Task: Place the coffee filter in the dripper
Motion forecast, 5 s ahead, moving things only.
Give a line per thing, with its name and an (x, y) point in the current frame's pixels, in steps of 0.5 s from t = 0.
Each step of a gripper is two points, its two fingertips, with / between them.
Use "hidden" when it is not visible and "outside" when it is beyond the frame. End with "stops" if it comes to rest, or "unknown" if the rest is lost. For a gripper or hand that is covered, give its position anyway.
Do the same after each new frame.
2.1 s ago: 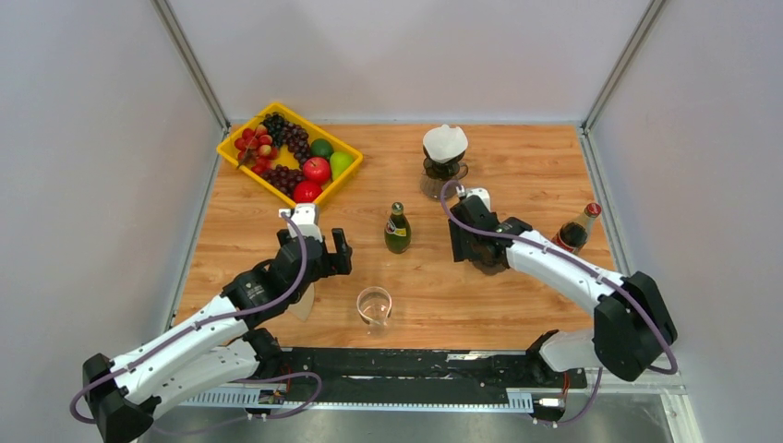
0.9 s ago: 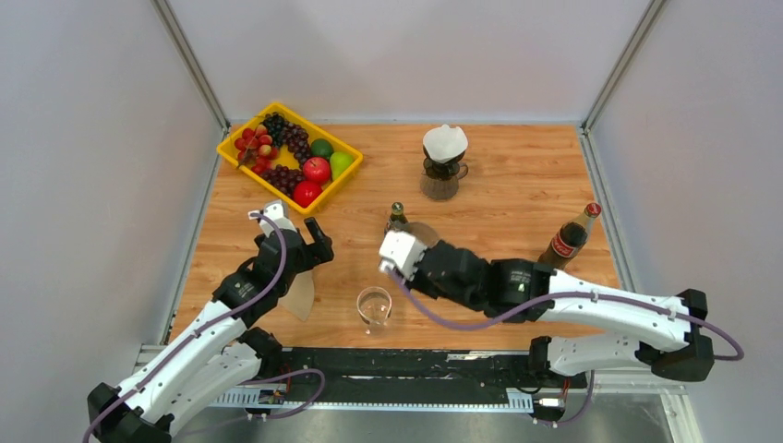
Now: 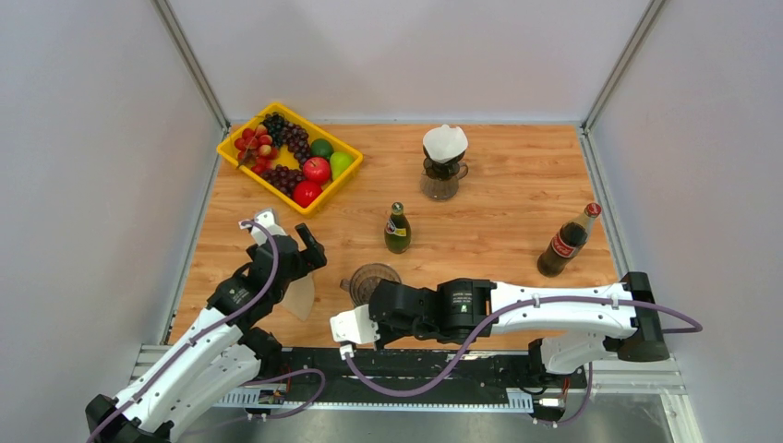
brown paper coffee filter: (296, 294) (296, 294) (296, 294) (296, 294) (296, 294) (296, 294) (299, 294) (306, 288) (307, 283) (310, 278) (325, 240)
robot's left gripper: (289, 259)/(320, 245) (288, 259)/(319, 245) (288, 259)/(319, 245) (288, 259)/(319, 245) (283, 263)/(313, 246) (283, 280)/(313, 264) (288, 288)/(317, 275) (295, 282)/(322, 273) (307, 276)/(319, 273) (318, 267)/(318, 267) (325, 226)/(325, 226)
robot's right gripper: (378, 312)/(378, 311) (379, 313)/(378, 309) (383, 309)/(381, 302) (383, 321)/(376, 292) (383, 254)/(402, 210) (431, 206)/(469, 196) (440, 224)/(477, 219) (443, 224)/(480, 219) (444, 222)/(481, 218) (439, 223)/(475, 218) (421, 216)/(453, 207)

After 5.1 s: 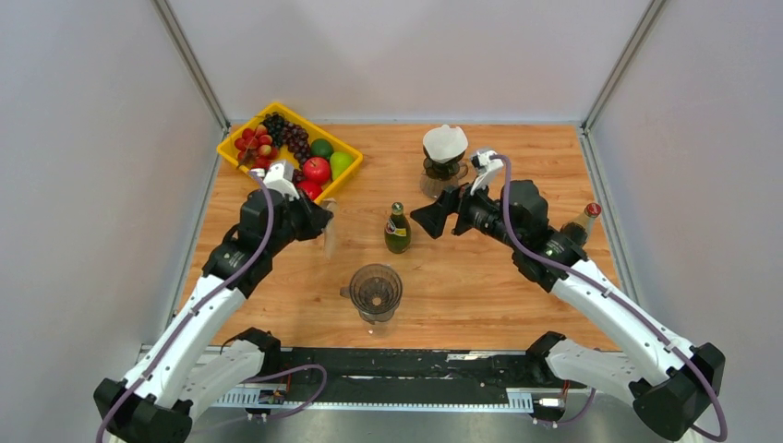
brown paper coffee filter: (329, 229) (353, 218) (359, 219) (360, 219) (373, 199) (395, 211) (393, 246) (394, 244) (391, 219) stops
robot's left gripper: (331, 213)/(331, 213) (359, 199)/(359, 199) (363, 200)/(363, 200) (364, 199)/(365, 199) (347, 197)/(372, 200) (339, 200)/(365, 219) (373, 207)/(386, 240) (384, 234)/(384, 234) (376, 220)/(376, 220) stops
robot's right gripper: (411, 213)/(437, 201) (357, 200)/(377, 184) (356, 193)/(368, 184) (365, 185)/(365, 185) (368, 183)/(368, 183) (400, 197)/(400, 197) (397, 229)/(397, 229) (394, 226)/(394, 225) (417, 208)/(445, 184) (415, 219)/(444, 199) (411, 226)/(438, 203)

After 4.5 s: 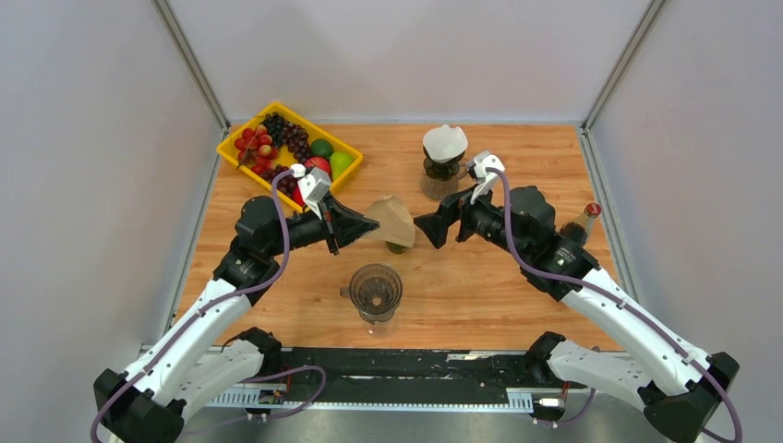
robot's right gripper: (415, 219)/(444, 199) (411, 226)/(438, 203) (411, 218)/(440, 196) (408, 213)/(436, 192) (416, 204)/(448, 185) (412, 207)/(443, 188) (411, 210)/(441, 190) (407, 217)/(435, 195) (408, 211)/(438, 191) (403, 206)/(432, 185) (397, 215)/(420, 190)

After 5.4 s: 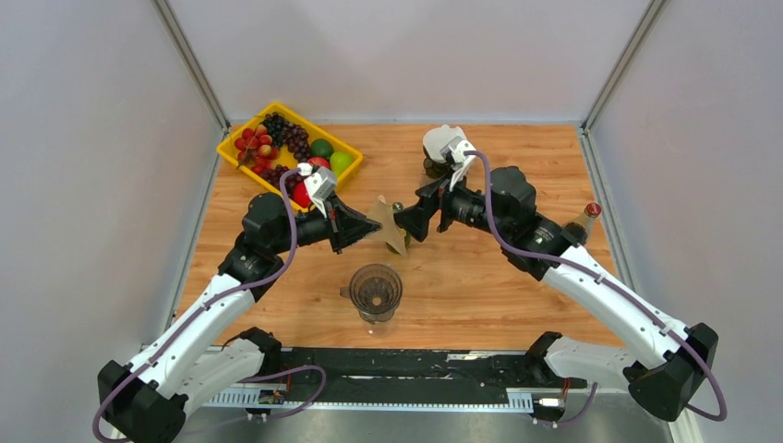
robot's right gripper: (391, 215)/(415, 192) (375, 231)/(397, 204) (403, 215)/(433, 189) (408, 205)/(442, 184) (410, 204)/(445, 186) (401, 216)/(432, 192) (397, 223)/(424, 195) (405, 204)/(438, 182) (404, 203)/(437, 181) (397, 210)/(428, 185) (395, 211)/(425, 186)

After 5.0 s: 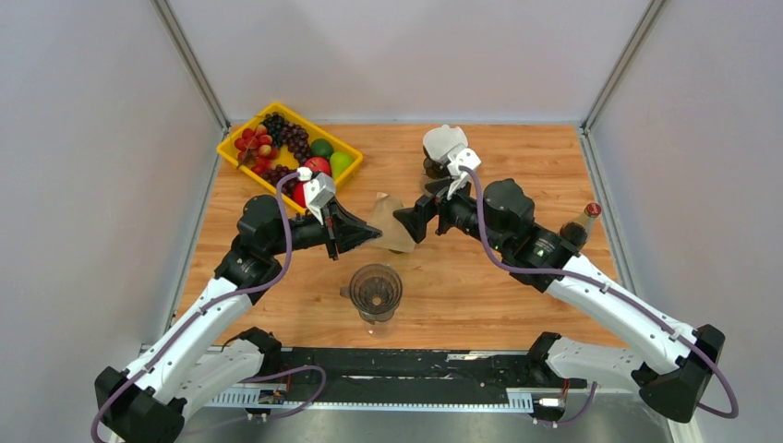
brown paper coffee filter: (391, 225) (393, 227) (393, 228) (395, 232) (396, 239) (396, 244) (396, 250) (395, 249) (396, 246) (398, 248) (399, 253)
robot's left gripper: (381, 232)/(381, 232) (381, 230)/(381, 230) (382, 231)/(382, 231) (383, 235)/(383, 235) (383, 239)/(383, 239) (383, 245)/(383, 245) (382, 248)/(382, 248) (383, 249)/(383, 249) (384, 246)/(384, 246) (385, 249)/(385, 249) (384, 256)/(384, 256)
robot's right gripper: (395, 212)/(425, 186) (415, 201)/(448, 175) (405, 203)/(438, 177) (404, 207)/(435, 176) (405, 216)/(433, 182) (402, 229)/(425, 192) (400, 234)/(421, 196) (399, 239)/(418, 199) (401, 232)/(420, 196) (404, 222)/(428, 187) (407, 242)/(424, 205)

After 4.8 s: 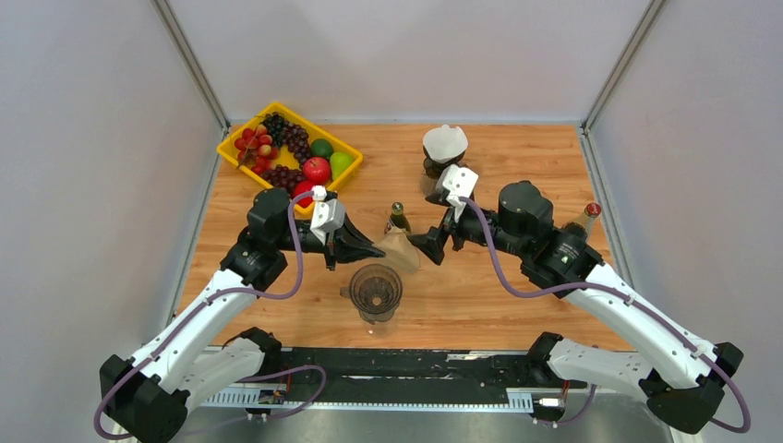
brown paper coffee filter: (398, 251) (399, 253) (398, 253) (399, 244) (404, 216) (424, 189) (429, 180) (426, 188) (421, 192) stops
robot's left gripper: (385, 253)/(385, 253) (386, 251)/(386, 251) (386, 251)/(386, 251) (387, 248)/(387, 248) (381, 206)/(388, 243) (378, 182)/(405, 204) (396, 185)/(429, 208) (378, 176)/(415, 193) (380, 174)/(416, 189) (392, 179)/(396, 181) (392, 183)/(393, 183)
robot's right gripper: (405, 237)/(425, 199) (406, 251)/(419, 214) (397, 255)/(408, 221) (395, 242)/(396, 241) (409, 217)/(409, 217) (433, 190)/(433, 190) (428, 186)/(429, 187) (426, 191)/(426, 191) (419, 194)/(419, 194) (422, 196)/(422, 196) (432, 195)/(432, 195)

